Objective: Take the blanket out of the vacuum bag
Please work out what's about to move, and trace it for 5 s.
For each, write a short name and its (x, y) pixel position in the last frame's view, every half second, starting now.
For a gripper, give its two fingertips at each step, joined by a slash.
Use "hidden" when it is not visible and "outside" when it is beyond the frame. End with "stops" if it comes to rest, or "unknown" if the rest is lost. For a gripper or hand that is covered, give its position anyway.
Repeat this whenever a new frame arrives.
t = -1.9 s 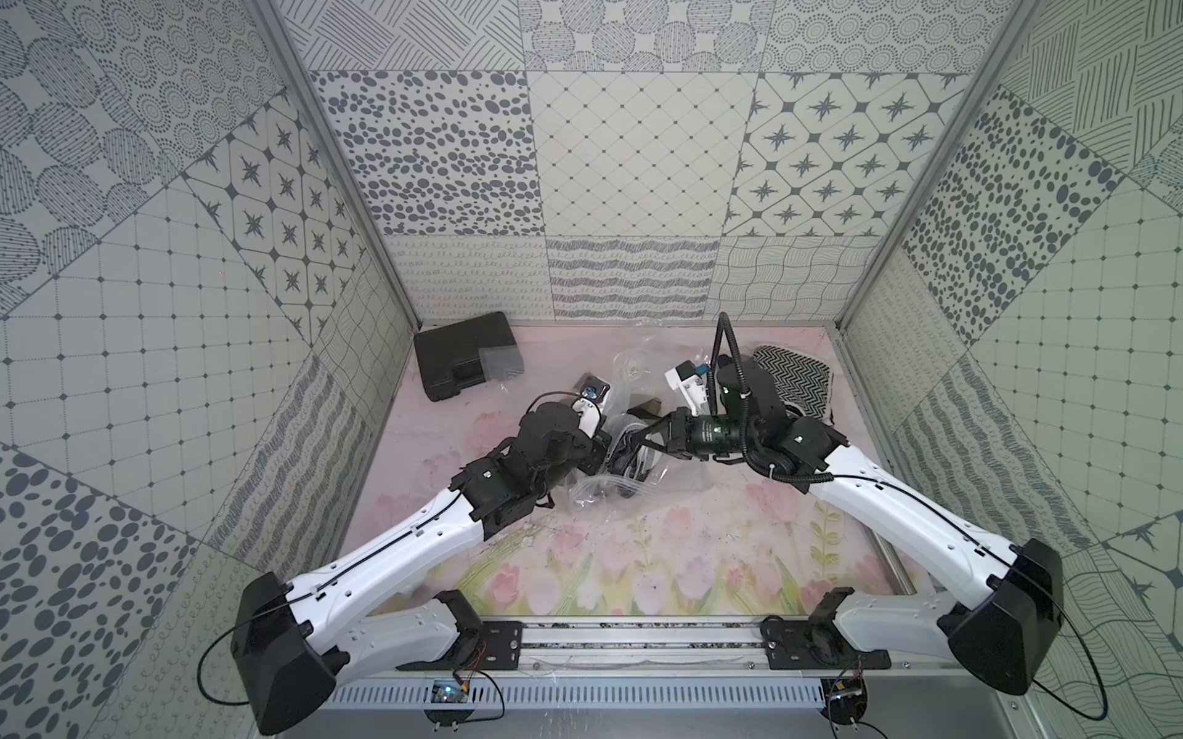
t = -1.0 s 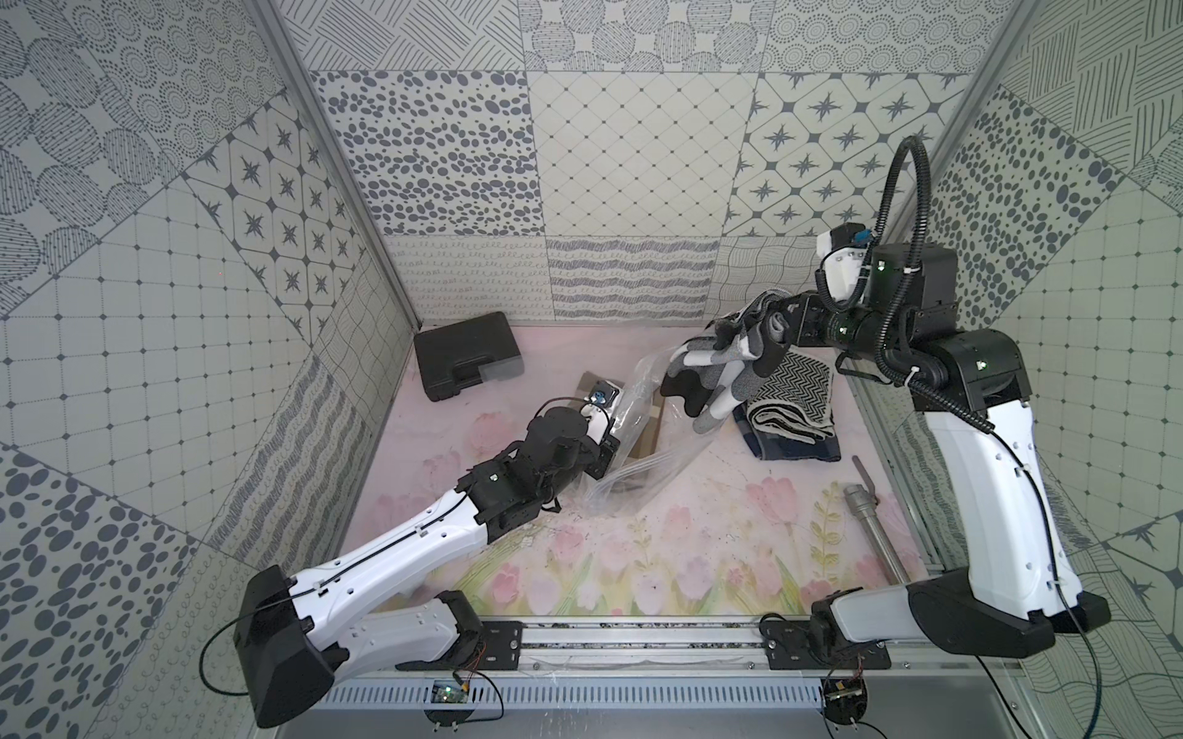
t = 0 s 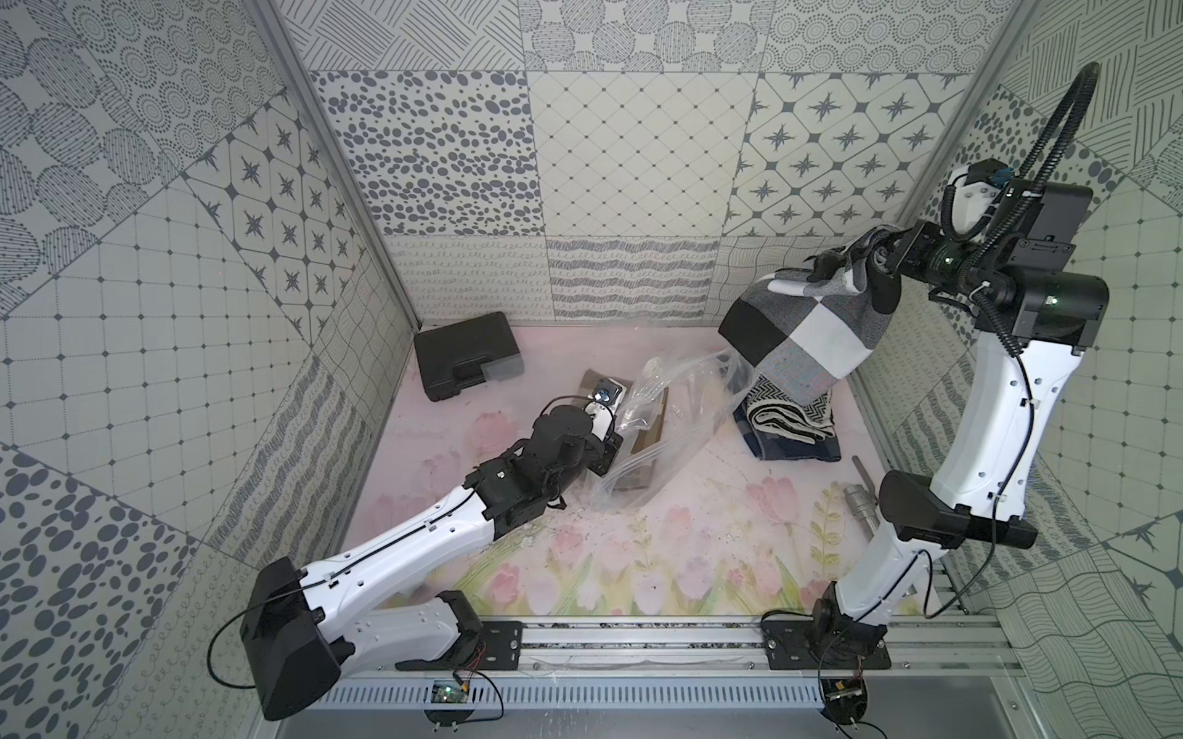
black, grey and white checked blanket: (810, 321) (841, 312) (815, 314) (771, 382) (771, 401) stops
clear plastic vacuum bag: (651, 434) (647, 425) (649, 421) (649, 421) (645, 419) (636, 434) (632, 434) (628, 436) (631, 430) stops
robot's left gripper: (612, 417)/(613, 418) (618, 417)/(619, 418) (629, 411)/(629, 411) (623, 409)/(623, 410) (616, 410)/(617, 410) (608, 427)/(609, 427) (611, 430)/(611, 430) (608, 428)/(608, 428) (608, 372)/(609, 373) (616, 375)/(617, 375) (612, 381)/(613, 382)
robot's right gripper: (888, 239)/(890, 240) (865, 257)/(867, 258) (863, 253)/(865, 254) (778, 389)/(779, 390) (770, 405)/(807, 417) (728, 390)/(754, 388) (659, 414)/(685, 404) (650, 434)/(680, 422) (627, 459)/(657, 446) (606, 477)/(636, 468) (593, 483)/(616, 475)

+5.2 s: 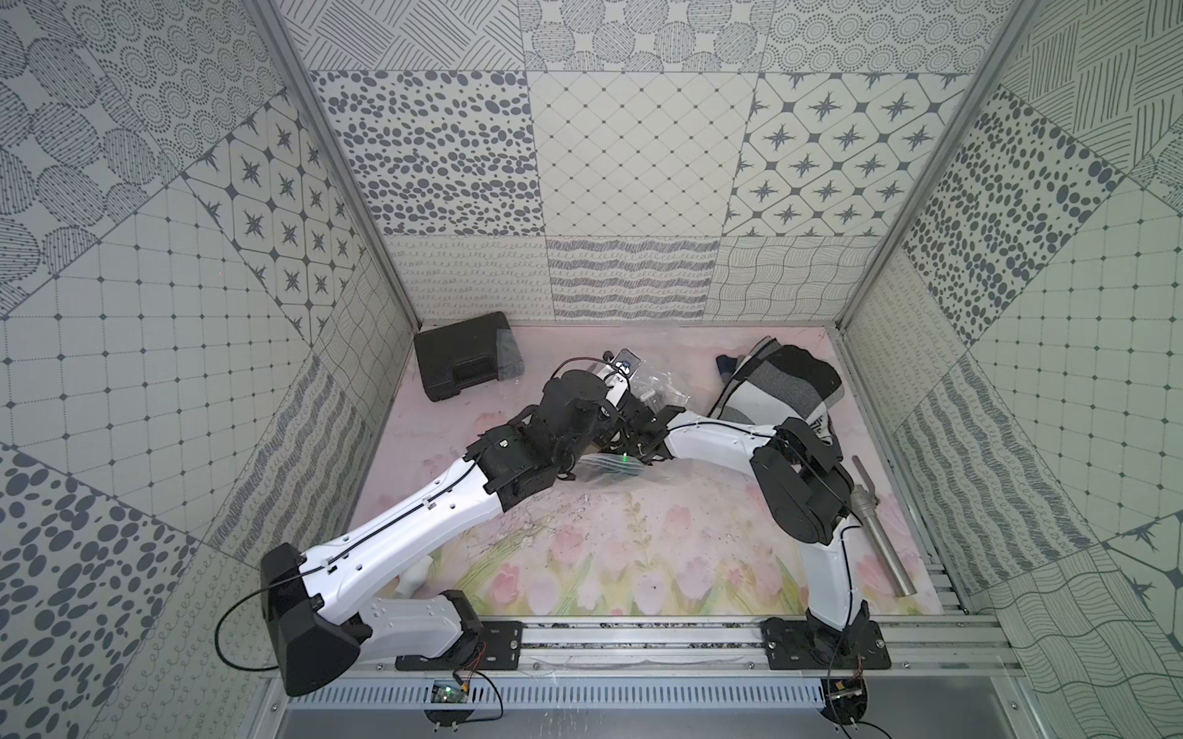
brown and beige blanket: (614, 427) (625, 432) (660, 417) (684, 384) (741, 359) (801, 362) (826, 364) (814, 361) (783, 365) (769, 379) (770, 384)
robot's left gripper: (611, 384)/(612, 384) (605, 396)/(605, 396) (616, 400)/(617, 400) (613, 400)/(614, 400) (612, 401)/(612, 402) (596, 403)/(596, 403) (575, 401)/(576, 401) (579, 400)/(580, 401) (598, 390)/(598, 390) (602, 393)/(603, 393) (592, 397)/(593, 397)
robot's right gripper: (604, 478)/(605, 478) (621, 441)/(624, 441) (639, 399)/(642, 398) (691, 335)/(694, 335) (771, 280)/(775, 279) (832, 297)/(837, 296) (857, 319)/(861, 319) (847, 272)/(850, 272) (786, 356)/(790, 356) (761, 410)/(764, 410) (762, 434)/(771, 437)

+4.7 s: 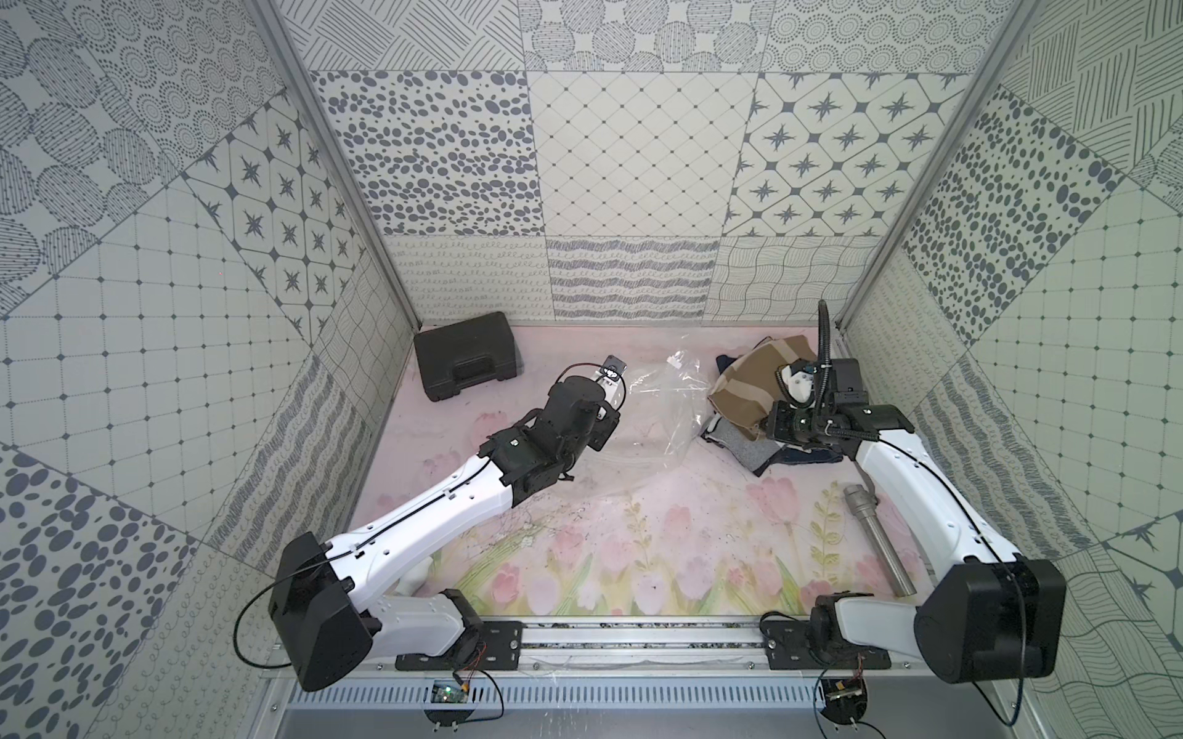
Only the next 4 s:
clear plastic vacuum bag: (632, 429) (629, 433) (627, 445) (625, 453) stops
robot's left gripper: (600, 395)/(600, 395) (583, 396)/(584, 396) (585, 411)/(600, 427) (573, 404)/(604, 439) (578, 344)/(624, 379) (493, 399)/(541, 406) (469, 432)/(515, 434) stops
robot's right gripper: (761, 424)/(764, 425) (781, 433)/(808, 444) (786, 391)/(828, 408) (780, 397)/(815, 418) (790, 358)/(830, 371) (766, 404)/(802, 411) (777, 399)/(820, 403) (777, 416)/(821, 420) (754, 421)/(794, 420)

